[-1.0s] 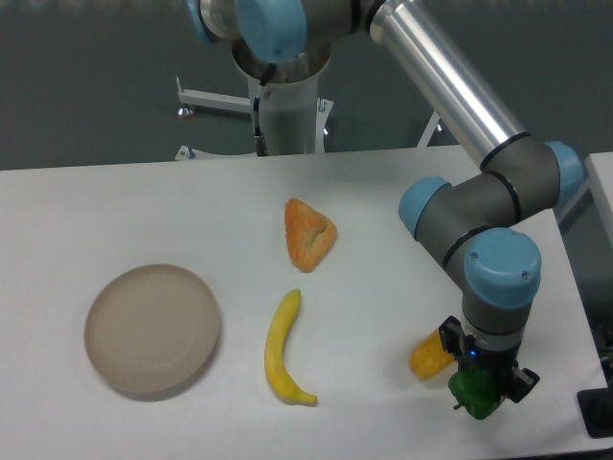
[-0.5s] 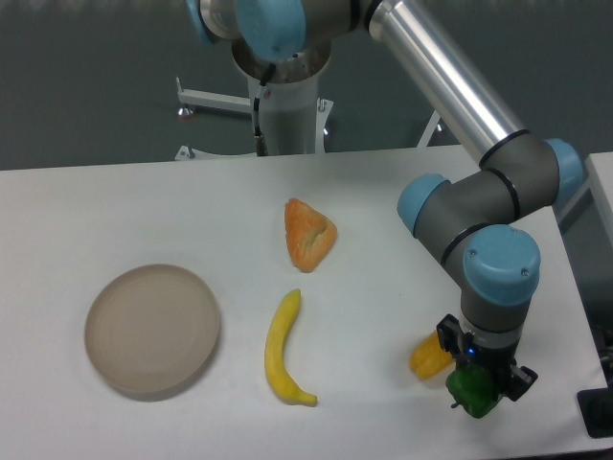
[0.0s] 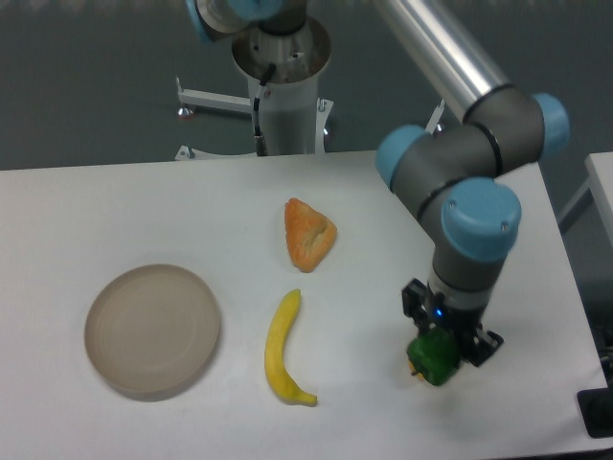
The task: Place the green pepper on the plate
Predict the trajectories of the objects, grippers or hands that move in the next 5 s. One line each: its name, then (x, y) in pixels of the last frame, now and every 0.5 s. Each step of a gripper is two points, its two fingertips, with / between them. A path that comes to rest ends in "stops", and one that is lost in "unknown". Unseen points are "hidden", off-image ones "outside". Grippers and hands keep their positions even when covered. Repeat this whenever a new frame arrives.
green pepper: (435, 356) (338, 325) (221, 326) (160, 328) (149, 328) stops
gripper: (451, 359)/(432, 345) (356, 321)/(337, 310) (228, 323)/(207, 316) (165, 320)/(145, 312) (154, 334)/(137, 323) (156, 326)/(139, 315) (154, 323)/(138, 313) (156, 324)/(139, 313) (157, 324)/(138, 311) (159, 325)/(133, 308) (161, 324)/(129, 303)

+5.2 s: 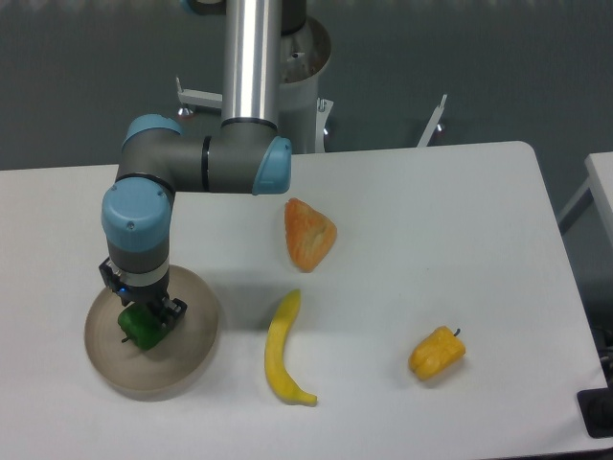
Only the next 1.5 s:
gripper: (160, 324)/(128, 302) (167, 324)/(126, 296) (300, 332)/(251, 309) (426, 324)/(377, 294)

